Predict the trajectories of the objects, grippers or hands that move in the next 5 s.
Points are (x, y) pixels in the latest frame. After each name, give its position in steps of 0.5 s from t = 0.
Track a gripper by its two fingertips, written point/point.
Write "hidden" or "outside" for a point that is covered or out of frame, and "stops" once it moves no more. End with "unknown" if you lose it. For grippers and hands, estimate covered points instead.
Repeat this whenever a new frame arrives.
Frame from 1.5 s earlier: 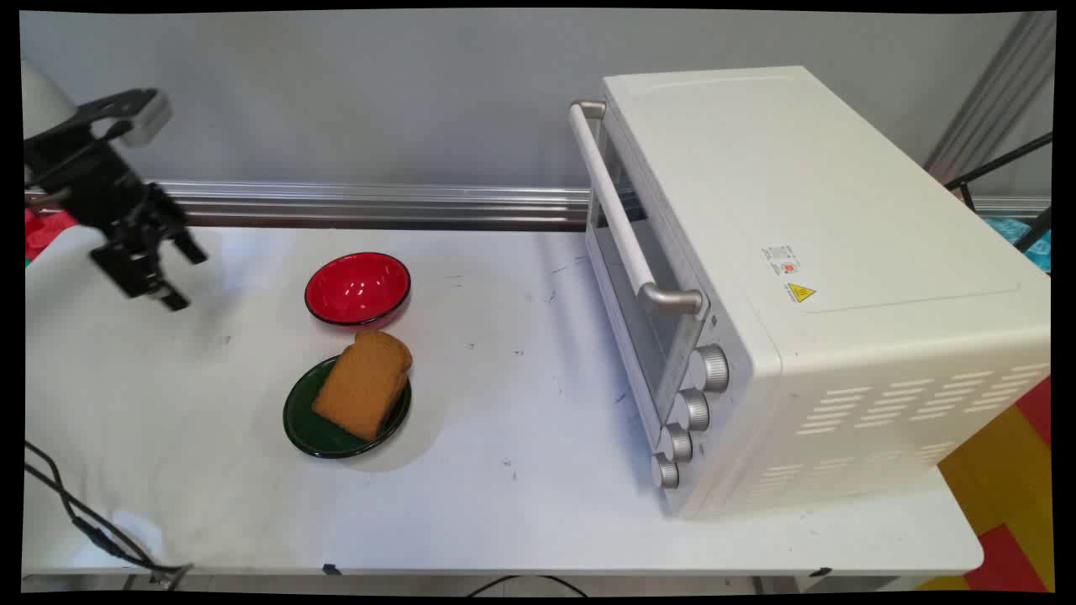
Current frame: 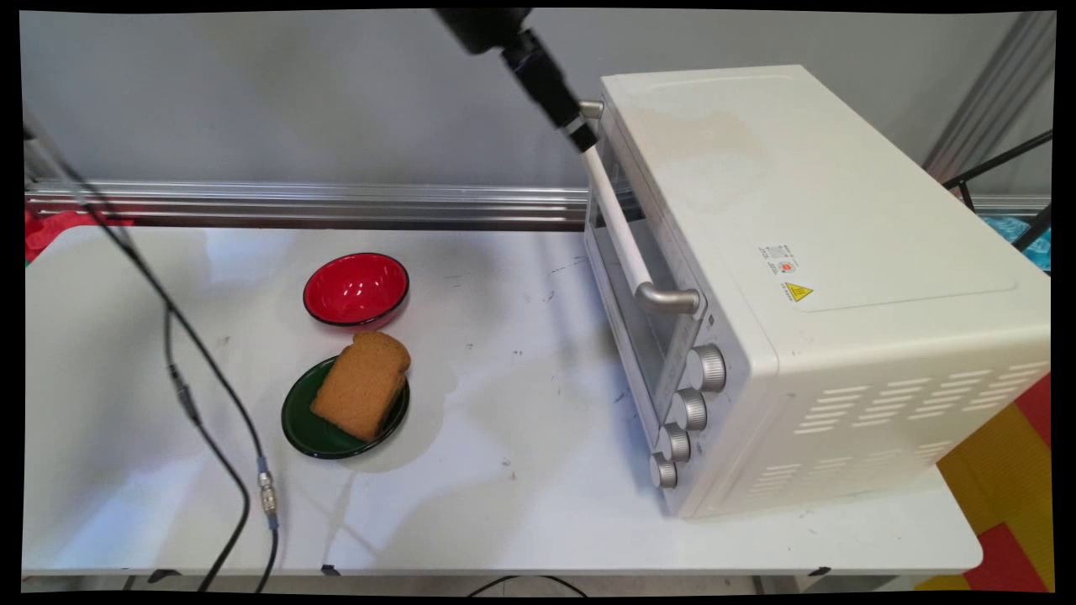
glass oven door with handle: (635, 261) (635, 261) (635, 261) (635, 261) (635, 261) (634, 261) (631, 261) (627, 261) (606, 267) (585, 275) (565, 285)
black robot gripper: (587, 148)/(592, 141) (617, 136)/(622, 130) (634, 136)/(639, 130) (632, 153)/(637, 147) (635, 171)/(640, 164) (635, 188)/(640, 181) (628, 204)/(632, 197) (617, 220)/(620, 212) (568, 220)/(574, 211) (533, 242)/(539, 233) (504, 262)/(509, 253)

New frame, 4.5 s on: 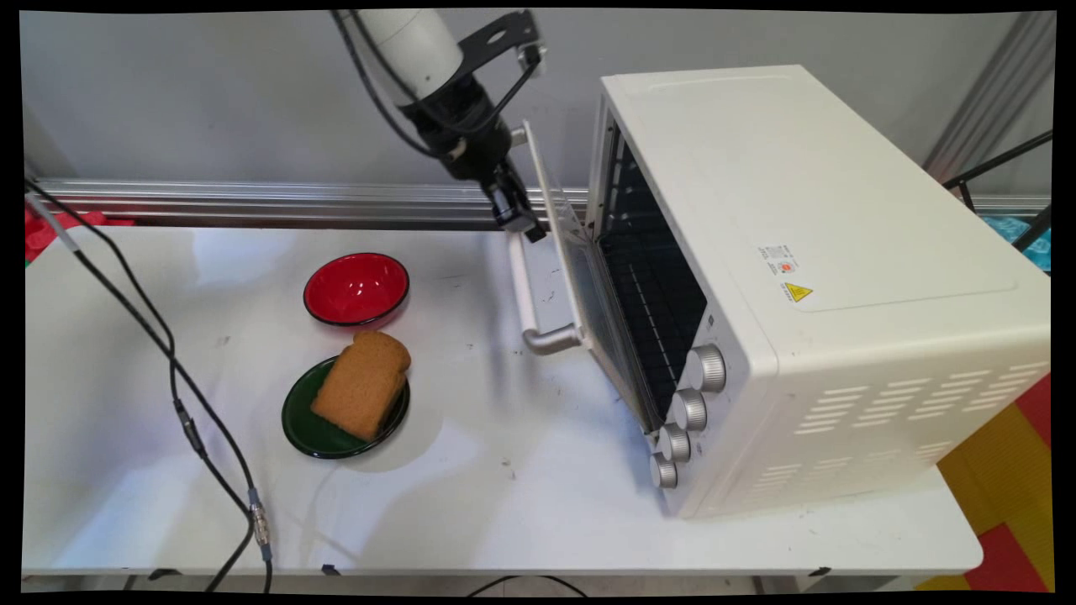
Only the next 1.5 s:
glass oven door with handle: (587, 274) (566, 285) (550, 296) (537, 310)
black robot gripper: (535, 240)/(541, 232) (506, 260)/(511, 252) (476, 282)/(482, 272) (455, 303)/(462, 291)

